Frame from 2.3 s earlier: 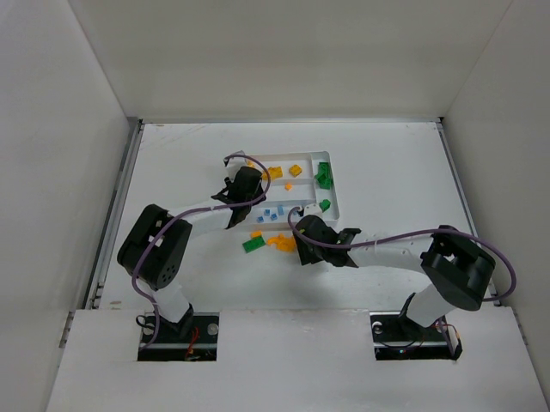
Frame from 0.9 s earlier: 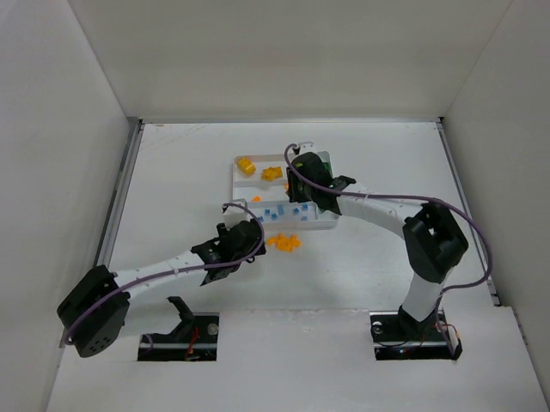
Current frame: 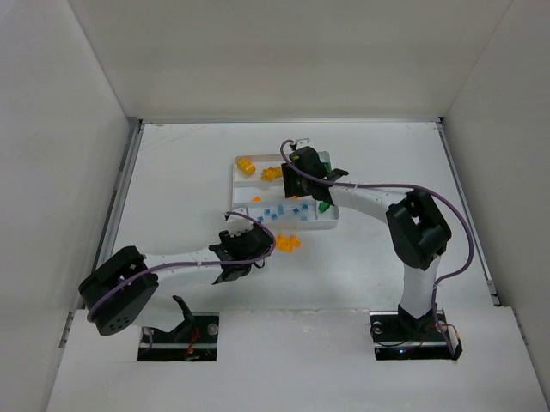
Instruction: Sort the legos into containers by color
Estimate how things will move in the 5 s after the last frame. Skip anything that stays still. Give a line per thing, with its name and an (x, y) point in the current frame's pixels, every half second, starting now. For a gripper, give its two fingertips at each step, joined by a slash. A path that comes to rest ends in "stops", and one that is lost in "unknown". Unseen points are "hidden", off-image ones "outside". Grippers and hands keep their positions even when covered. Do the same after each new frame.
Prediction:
robot's left gripper: (242, 248)/(262, 243) (242, 243)/(262, 237) (244, 242)/(262, 236) (249, 243)/(267, 238) (245, 250)/(264, 245) (277, 218)/(297, 216) (318, 194)/(336, 201) (325, 192)/(339, 201) (324, 195)/(337, 206) (321, 190)/(335, 202) (321, 182)/(336, 197)
robot's right gripper: (287, 189)/(301, 187) (288, 197)/(303, 194) (295, 198)/(313, 195) (314, 194)/(332, 193) (322, 199)/(340, 200) (353, 191)/(366, 196) (374, 188)/(384, 196) stops

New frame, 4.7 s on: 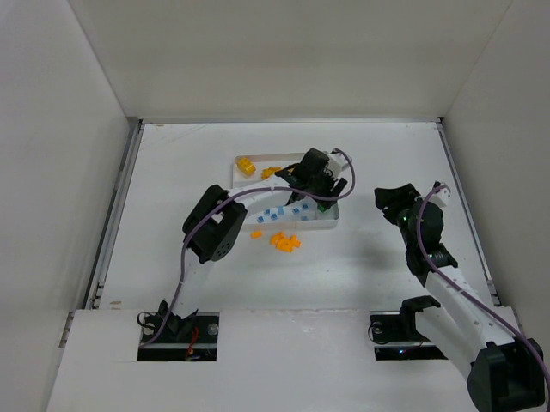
orange round lego: (284, 245) (284, 245) (284, 245) (284, 245) (284, 245) (284, 245) (284, 245) (284, 245) (287, 236) (293, 221) (299, 206)
robot's left gripper: (323, 189)/(336, 201) (318, 178)/(336, 196) (309, 184)/(321, 192) (248, 230)/(263, 228) (239, 233)/(257, 228) (247, 233)/(260, 230) (247, 236)/(253, 234) (240, 241)/(247, 240) (243, 246)/(255, 244) (244, 240)/(261, 240) (246, 237)/(262, 238)
robot's right gripper: (377, 189)/(386, 197) (377, 189)/(386, 197) (373, 191)/(381, 198) (325, 214)/(330, 215) (298, 248)/(309, 247) (299, 248)/(310, 247) (292, 245)/(305, 245) (285, 245)/(295, 246) (292, 249)/(296, 249) (309, 254)/(309, 254) (312, 221)/(312, 221)

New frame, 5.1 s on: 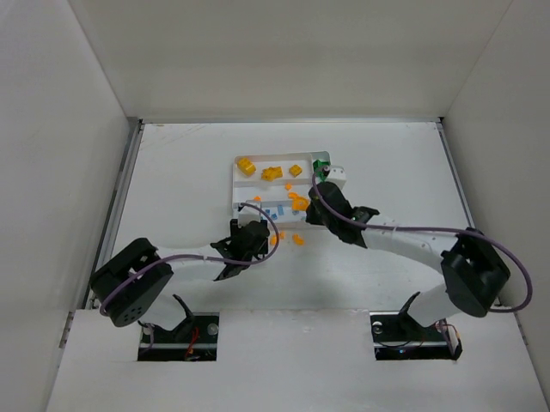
orange round lego: (300, 203) (296, 193) (300, 190) (301, 190) (301, 190) (301, 190) (301, 190) (301, 190) (301, 190) (301, 190) hidden
robot's left gripper: (247, 237)/(263, 237) (253, 235)/(265, 236) (255, 234)/(264, 235) (256, 237)/(262, 237) (248, 198)/(254, 197) (251, 194)/(256, 193) (246, 195)/(258, 191) (248, 217)/(259, 216) (256, 239)/(271, 239) (262, 240)/(277, 241) (266, 239)/(278, 240)
robot's right gripper: (308, 209)/(308, 209) (305, 189)/(305, 189) (301, 187)/(305, 187) (308, 207)/(313, 207) (303, 236)/(315, 234) (299, 244)/(314, 240) (292, 244)/(307, 239) (293, 242)/(303, 238) (300, 245)/(304, 244) (294, 213)/(298, 212) (287, 190)/(299, 189)

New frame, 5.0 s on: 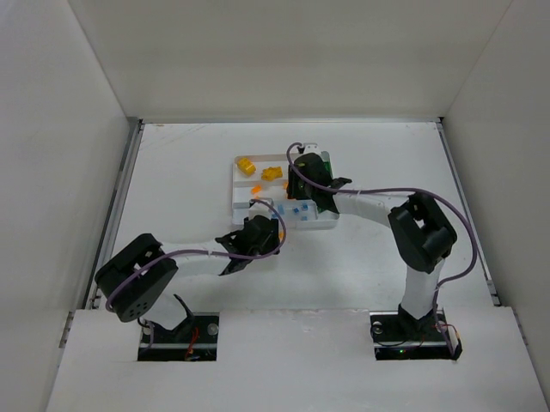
tiny orange lego: (282, 236) (283, 235) (283, 235) (283, 235) (283, 235) (283, 235) hidden hidden hidden hidden (270, 196)
robot's left gripper: (265, 239)/(279, 240) (271, 237)/(280, 238) (272, 238)/(279, 239) (271, 240)/(277, 241) (253, 217)/(259, 217) (249, 189)/(255, 188) (247, 190)/(258, 187) (230, 203)/(251, 196) (210, 218)/(239, 207) (204, 228)/(232, 215) (197, 232)/(224, 216)
robot's right gripper: (288, 190)/(298, 189) (293, 203)/(306, 202) (302, 216)/(315, 215) (306, 215)/(319, 214) (304, 223)/(316, 222) (289, 243)/(302, 239) (280, 244)/(292, 240) (282, 235)/(284, 235) (281, 215)/(282, 215) (270, 187)/(277, 186) (309, 195)/(326, 194)

